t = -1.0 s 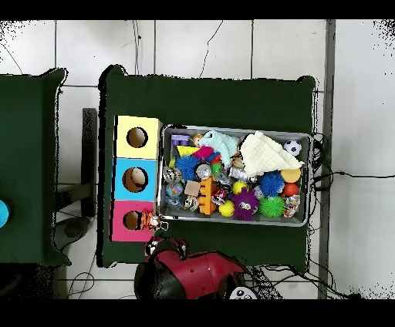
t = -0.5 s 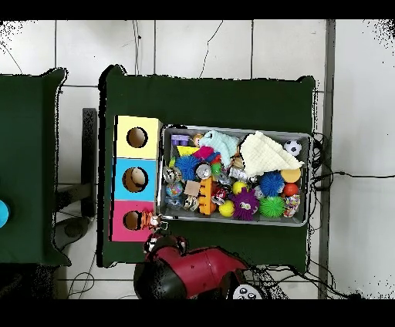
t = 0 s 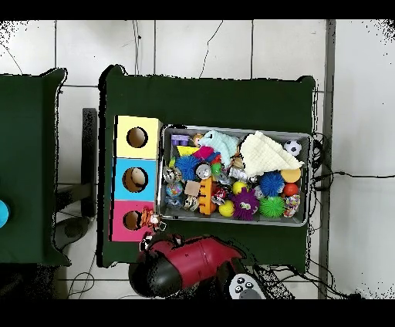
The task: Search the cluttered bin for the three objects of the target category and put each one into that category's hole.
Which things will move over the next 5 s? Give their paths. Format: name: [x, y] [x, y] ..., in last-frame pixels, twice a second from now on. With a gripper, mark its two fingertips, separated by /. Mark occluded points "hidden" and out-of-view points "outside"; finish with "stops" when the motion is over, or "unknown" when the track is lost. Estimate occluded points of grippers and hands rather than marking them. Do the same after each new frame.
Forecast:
orange toy tiger: [151, 218] [151, 213] [149, 211] [173, 210] stops
gripper: [162, 230]/[162, 230] [160, 222]/[160, 222] [153, 221]/[153, 221] [146, 223]/[146, 223] [146, 223]/[146, 223] [153, 224]/[153, 224] [169, 219]/[169, 219] [162, 232]/[162, 232] [154, 240]/[154, 240] [161, 235]/[161, 235] [181, 235]/[181, 235]

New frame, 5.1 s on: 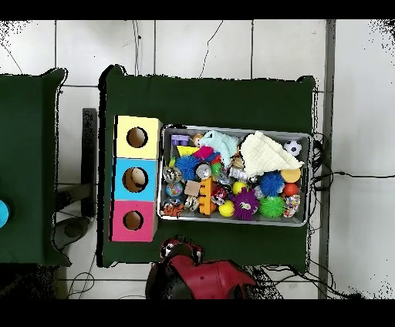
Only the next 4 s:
gripper: [183, 236]/[187, 237] [174, 241]/[186, 243] [161, 247]/[173, 248] [156, 252]/[167, 255] [160, 264]/[171, 269] [162, 276]/[173, 282] [161, 271]/[172, 278] [160, 268]/[170, 275] [157, 264]/[167, 270]

